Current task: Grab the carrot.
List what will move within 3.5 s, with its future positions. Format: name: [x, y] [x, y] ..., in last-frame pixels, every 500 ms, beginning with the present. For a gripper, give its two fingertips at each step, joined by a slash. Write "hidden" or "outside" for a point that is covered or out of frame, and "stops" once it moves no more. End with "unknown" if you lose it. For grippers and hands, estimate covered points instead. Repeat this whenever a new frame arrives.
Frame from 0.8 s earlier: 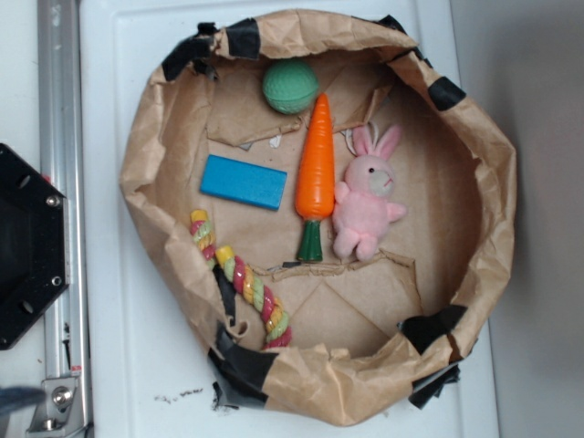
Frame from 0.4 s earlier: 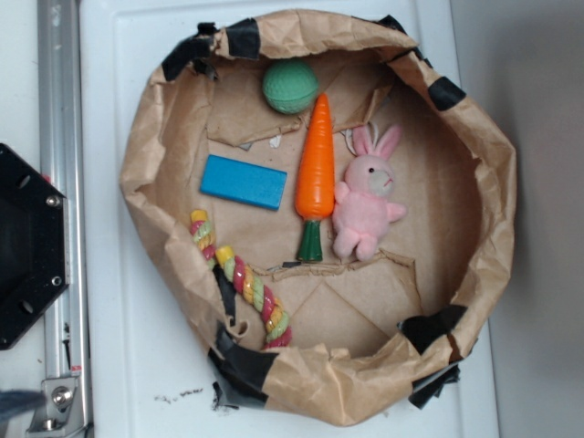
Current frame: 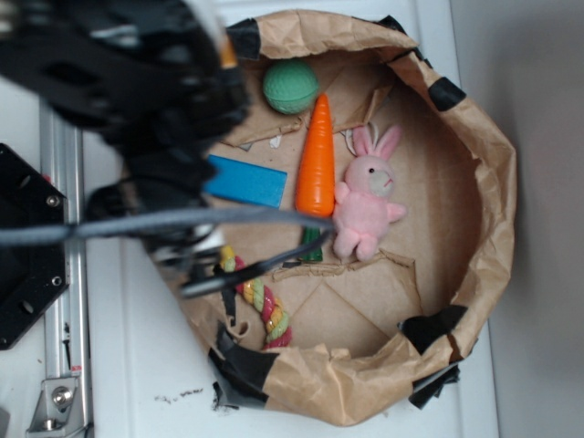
orange toy carrot: [316, 177] [316, 177] [319, 177] [326, 179] [333, 180] [335, 180] [345, 182] [315, 189]
pink plush bunny: [367, 199] [367, 199] [370, 200] [379, 203] [387, 206] [390, 205] [407, 196] [417, 180]
robot's right gripper: [173, 120]/[200, 229] [317, 119]/[332, 207] [321, 176]/[287, 246] [330, 157]/[289, 224] [356, 138]/[313, 216] [359, 146]/[318, 214] [346, 149]/[326, 212] [300, 161]/[306, 213]

